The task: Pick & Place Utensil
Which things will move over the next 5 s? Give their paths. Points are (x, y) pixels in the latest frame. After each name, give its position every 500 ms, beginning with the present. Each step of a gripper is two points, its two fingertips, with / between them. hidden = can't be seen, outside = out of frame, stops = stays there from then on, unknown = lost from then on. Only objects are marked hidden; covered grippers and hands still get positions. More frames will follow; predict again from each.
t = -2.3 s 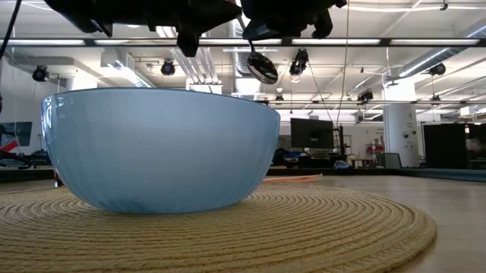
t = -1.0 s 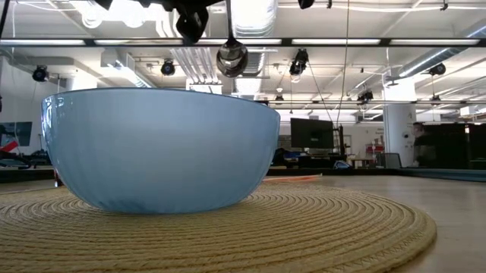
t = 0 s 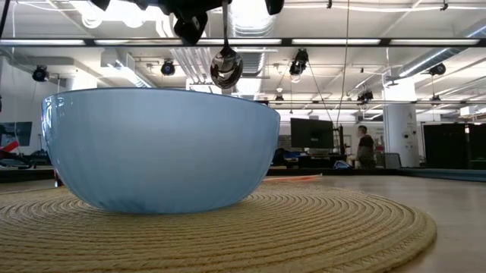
metal spoon with orange handle: (226, 25) (226, 26) (250, 32) (280, 38) (310, 44) (317, 42) (294, 43) (260, 68) (255, 105) (246, 114) (246, 119)
robot's left gripper: outside outside (228, 2)/outside outside outside outside stops
robot's right gripper: outside outside outside outside (290, 2)/(290, 2) (313, 14)/(313, 14) (304, 30)/(304, 30) (269, 47)/(269, 48) (266, 71)/(266, 71) (248, 80)/(248, 80) (248, 84)/(248, 84)

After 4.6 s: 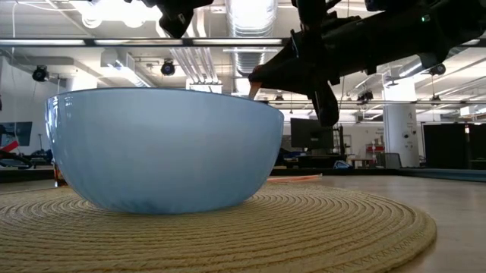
metal spoon with orange handle: (243, 114) (246, 120) (236, 124) (229, 135) hidden hidden hidden hidden hidden hidden hidden
robot's left gripper: outside outside outside outside outside outside outside outside (202, 11)/(201, 5) (196, 14)/(195, 8) (195, 18)/(193, 12)
robot's right gripper: (248, 83)/(248, 83) (248, 86)/(248, 86) (236, 87)/(236, 87) (237, 99)/(238, 100) (240, 109)/(241, 111) (240, 112)/(244, 117) (240, 105)/(247, 114) (276, 80)/(280, 87) (290, 87)/(292, 91) (300, 101)/(300, 101) (303, 133)/(298, 131)

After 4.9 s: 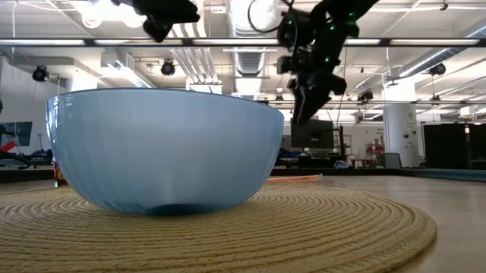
orange straw: (287, 179) (287, 179) (287, 179) (287, 179) (295, 179) (306, 176) (310, 135) (309, 88) (309, 67) (298, 58) (279, 47)
robot's left gripper: (196, 15)/(195, 9) (193, 20)/(192, 15) (193, 21)/(192, 16) (191, 26)/(189, 20) (189, 28)/(188, 22) (190, 28)/(188, 22) (188, 24)/(187, 18) (181, 7)/(179, 2) (186, 8)/(184, 2) (193, 1)/outside outside
robot's right gripper: (299, 124)/(294, 122) (304, 153)/(295, 151) (291, 164)/(282, 161) (289, 180)/(279, 176) (295, 188)/(288, 186) (295, 185)/(295, 185) (298, 137)/(298, 137) (299, 82)/(299, 82) (303, 64)/(303, 64) (286, 46)/(286, 46) (271, 12)/(271, 12)

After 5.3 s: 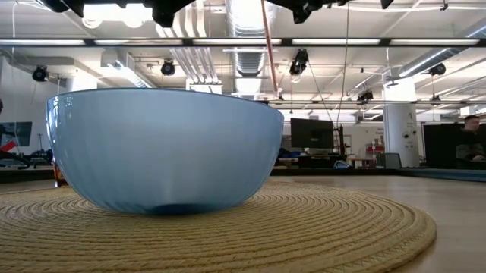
orange straw: (268, 40) (239, 45) (220, 48) (221, 46) (222, 46) (207, 41) (175, 15) (136, 21) (117, 46) (119, 78) (115, 87)
robot's left gripper: outside outside outside outside outside outside outside outside (140, 13)/(140, 13) (141, 42)/(141, 42) (135, 54)/(135, 54)
robot's right gripper: outside (230, 6)/(230, 6) (209, 12)/(209, 12) (212, 10)/(212, 10) (213, 13)/(213, 13) (240, 9)/(240, 16) outside/(283, 8) (298, 30)/(295, 37) stops

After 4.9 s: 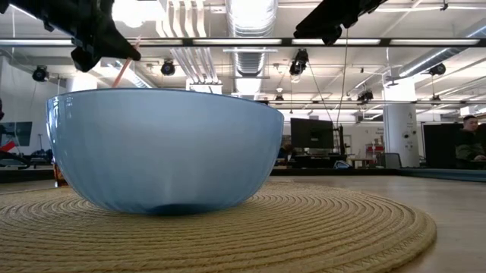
orange straw: (116, 85) (110, 95) (106, 99) (105, 98) (105, 93) (104, 99) (104, 105) stops
shiny copper foil container: (84, 145) (70, 145) (65, 145) stops
robot's left gripper: (136, 51)/(136, 51) (132, 68)/(132, 68) (132, 69)/(132, 68) (131, 71)/(133, 66) (126, 66)/(128, 59) (110, 75)/(112, 67) (105, 49)/(105, 40) (102, 18)/(102, 16) (98, 3)/(98, 3) outside (87, 10)/(87, 10)
robot's right gripper: (297, 32)/(295, 36) (296, 32)/(295, 36) (295, 29)/(293, 34) (295, 30)/(293, 33) (295, 29)/(293, 34) (295, 30)/(293, 33) (295, 29)/(293, 33) (309, 8)/(308, 11) outside outside outside

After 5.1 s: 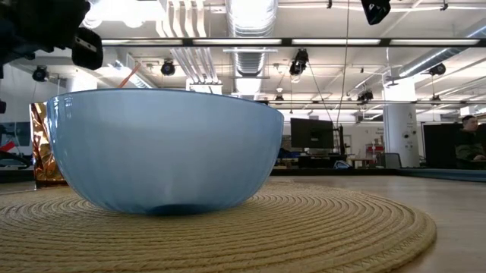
robot's right gripper: outside outside outside outside (372, 23)/(371, 24) (380, 52)/(379, 53) (378, 70)/(378, 71) (377, 78)/(376, 79) stops

